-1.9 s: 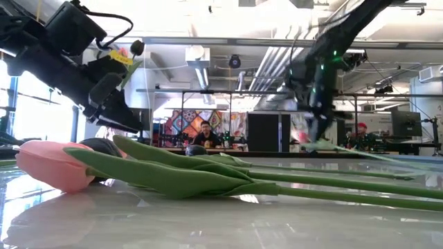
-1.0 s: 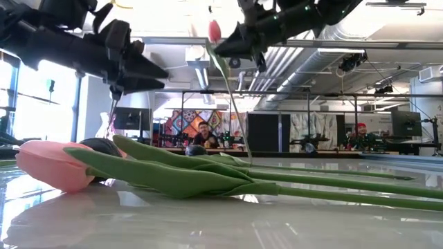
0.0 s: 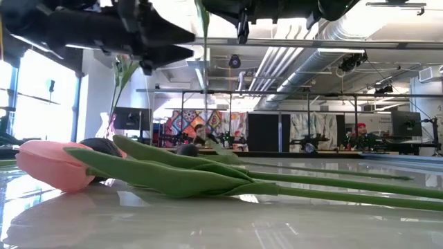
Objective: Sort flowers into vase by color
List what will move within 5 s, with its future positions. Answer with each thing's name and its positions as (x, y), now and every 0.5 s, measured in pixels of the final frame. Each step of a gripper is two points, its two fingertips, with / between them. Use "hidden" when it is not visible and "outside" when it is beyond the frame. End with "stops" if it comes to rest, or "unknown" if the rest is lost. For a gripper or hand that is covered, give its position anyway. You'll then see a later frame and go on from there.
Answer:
pink tulip: (205, 42) (206, 44) (207, 46) (205, 47) (190, 43) (174, 38) (144, 37) (116, 40) (109, 44) (112, 51) (114, 62)
robot's left gripper: (195, 53)/(197, 39) (215, 49)/(219, 40) (219, 36)/(219, 36) (219, 39)/(219, 39) (218, 42)/(218, 42) (197, 35)/(197, 35) (151, 28)/(151, 28) (120, 36)/(120, 36) (115, 39)/(115, 39) (119, 51)/(119, 51) (118, 65)/(119, 65)
robot's right gripper: (200, 6)/(200, 6) (199, 7)/(199, 7) outside (201, 0)/(201, 6) (235, 11)/(234, 21) (247, 73)/(249, 78) (225, 91)/(230, 96) (219, 88)/(223, 94) (218, 86)/(221, 92) (216, 84)/(220, 89) (220, 90)/(223, 95)

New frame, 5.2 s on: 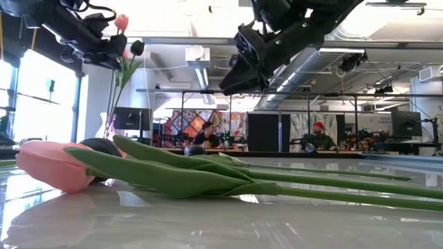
black tulip: (249, 164) (249, 164) (249, 164) (249, 164) (249, 164) (249, 164) (249, 164) (249, 164) (249, 164) (248, 164) (243, 152)
robot's left gripper: (118, 68)/(120, 68) (113, 70)/(121, 69) (109, 49)/(117, 46) (113, 56)/(119, 54) (109, 76)/(114, 71) (133, 75)/(135, 69) (136, 86)/(139, 81) (138, 94)/(141, 89) (144, 111)/(147, 106) (144, 126)/(147, 123) (148, 122)/(152, 118)
robot's right gripper: (220, 89)/(223, 95) (208, 106)/(213, 111) (199, 128)/(204, 133) (205, 148)/(211, 149) (210, 152)/(216, 152) (210, 168)/(215, 167) (208, 160)/(209, 160) (208, 142)/(208, 142) (201, 142)/(207, 144) (207, 164)/(212, 164) (206, 150)/(206, 150)

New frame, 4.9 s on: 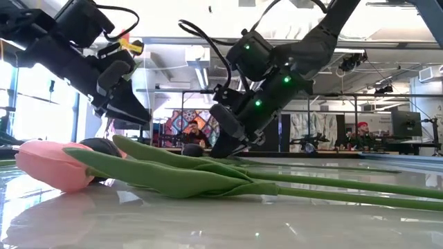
black tulip: (245, 163) (235, 108) (218, 62) (207, 46) (202, 46) (198, 45) (189, 42) (140, 39) (106, 38) (99, 39) (109, 42)
robot's left gripper: (147, 123)/(151, 119) (152, 115)/(156, 111) (169, 80)/(171, 73) (179, 33)/(175, 18) (202, 36)/(201, 24) (201, 19)/(201, 14) (194, 31)/(194, 31) (145, 44)/(145, 44) (112, 37)/(112, 37) (104, 33)/(104, 33) (114, 41)/(114, 41)
robot's right gripper: (210, 160)/(210, 160) (199, 96)/(199, 96) (183, 12)/(183, 12) outside outside outside outside (178, 35)/(183, 43) (182, 50)/(187, 56) (187, 62)/(193, 67) (187, 63)/(193, 68)

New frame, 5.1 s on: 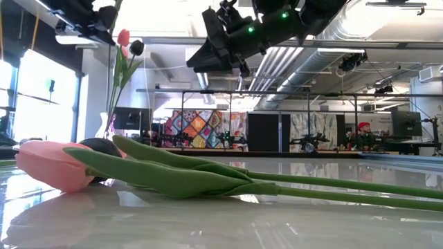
black tulip: (111, 43) (113, 64) (114, 71) (104, 68) (101, 66) stops
robot's left gripper: (114, 44)/(114, 44) (114, 63)/(114, 63) (112, 70)/(115, 70) (102, 63)/(111, 61) (100, 37)/(107, 33) (109, 39)/(116, 36) outside (147, 29)/(141, 19) (135, 64)/(134, 55) (121, 96)/(123, 91) (122, 100)/(124, 96)
robot's right gripper: (188, 66)/(194, 70) (190, 71)/(195, 75) (196, 83)/(201, 86) (203, 93)/(210, 96) (197, 108)/(203, 111) (192, 116)/(198, 119) (190, 111)/(197, 115) (189, 113)/(198, 120) (191, 106)/(201, 112) (181, 123)/(190, 131) (143, 156)/(153, 157)

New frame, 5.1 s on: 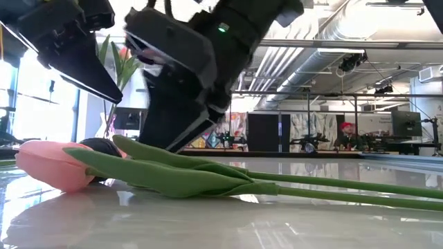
black tulip: (201, 166) (202, 165) (197, 159) (191, 150) (181, 133) (158, 79) (135, 26) (95, 29) hidden (104, 51) (104, 54)
robot's left gripper: (122, 100)/(123, 97) (122, 100)/(122, 97) (124, 98)/(125, 95) (124, 99)/(125, 95) (126, 85)/(130, 82) (113, 28)/(115, 16) (104, 4)/outside outside outside outside outside
robot's right gripper: (141, 164)/(151, 164) (156, 173)/(162, 171) (134, 156)/(145, 159) (125, 183)/(135, 182) (115, 131)/(116, 131) outside outside outside outside outside outside

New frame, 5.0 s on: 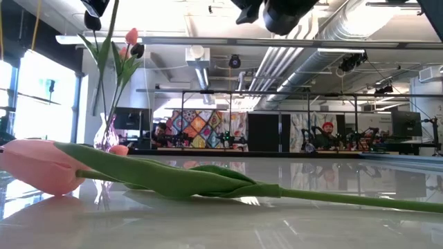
black tulip: (104, 54) (101, 55) hidden hidden hidden hidden (111, 20) (104, 26) (100, 29) (78, 30) (38, 19)
robot's left gripper: outside outside (119, 6)/(119, 6) outside (101, 1)/(101, 1) (105, 34)/(105, 34) (112, 40)/(112, 40) (120, 47)/(121, 46) (126, 40)/(127, 39) (128, 34)/(128, 34) outside
robot's right gripper: outside outside outside outside/(119, 10) outside/(127, 7) (139, 6)/(142, 12) outside outside outside (124, 3)/(129, 12) (166, 1)/(170, 13)

